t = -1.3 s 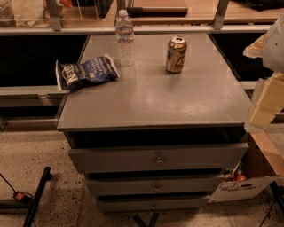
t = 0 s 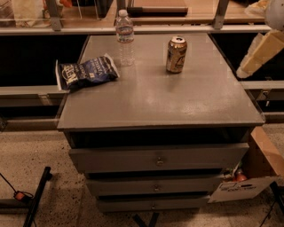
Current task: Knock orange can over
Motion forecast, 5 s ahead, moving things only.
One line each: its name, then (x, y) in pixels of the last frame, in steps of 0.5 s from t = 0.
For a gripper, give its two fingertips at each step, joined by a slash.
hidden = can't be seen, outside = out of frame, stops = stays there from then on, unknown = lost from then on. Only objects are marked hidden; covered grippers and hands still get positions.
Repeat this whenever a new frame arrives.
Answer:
robot gripper: (240, 74)/(247, 11) (218, 63)/(229, 5) (210, 60)/(221, 4) (199, 58)/(216, 7) (189, 59)/(207, 17) (178, 63)/(195, 29) (169, 67)/(182, 39) (167, 70)/(178, 45) (166, 69)/(176, 49) (166, 66)/(173, 53) (168, 63)/(173, 53)

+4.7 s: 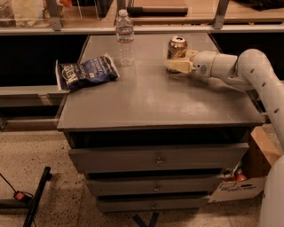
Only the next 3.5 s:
orange can: (177, 55) (178, 52) (181, 47) (187, 49) (191, 53) (194, 56) (193, 56) (192, 56)
robot gripper: (167, 64)/(172, 54) (170, 62)/(174, 52) (175, 59)/(179, 48) (184, 63)/(186, 51) (191, 67)/(191, 55) (195, 70)/(194, 57) stops

